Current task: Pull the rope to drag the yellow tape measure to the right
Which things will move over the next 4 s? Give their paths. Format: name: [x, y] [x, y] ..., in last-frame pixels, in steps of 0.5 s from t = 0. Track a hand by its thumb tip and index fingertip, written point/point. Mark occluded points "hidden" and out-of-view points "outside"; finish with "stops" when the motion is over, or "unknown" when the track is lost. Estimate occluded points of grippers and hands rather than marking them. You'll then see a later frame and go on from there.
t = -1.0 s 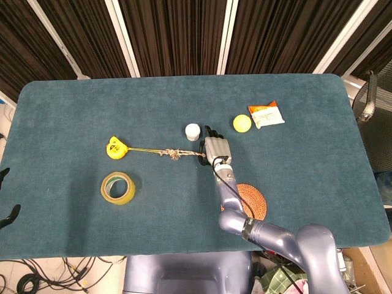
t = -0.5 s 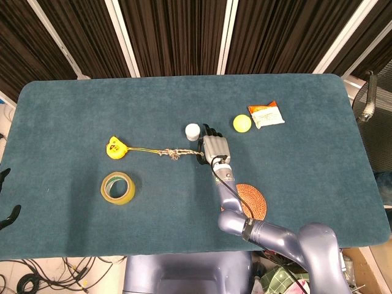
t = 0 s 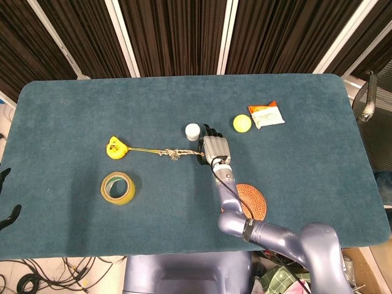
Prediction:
yellow tape measure: [116, 149] [126, 153] [164, 159] [207, 159] [239, 161] [244, 161] stops
knotted beige rope: [178, 153] [191, 149] [228, 145] [270, 138] [304, 137] [296, 143] [267, 153] stops
right robot hand: [198, 154]/[200, 149] [214, 148]/[215, 143] [250, 140]/[253, 135] [293, 133]/[295, 128] [326, 130]/[330, 126] [311, 141]/[313, 136] [276, 159]/[281, 127] [290, 193]/[298, 149] [318, 230]/[326, 186]

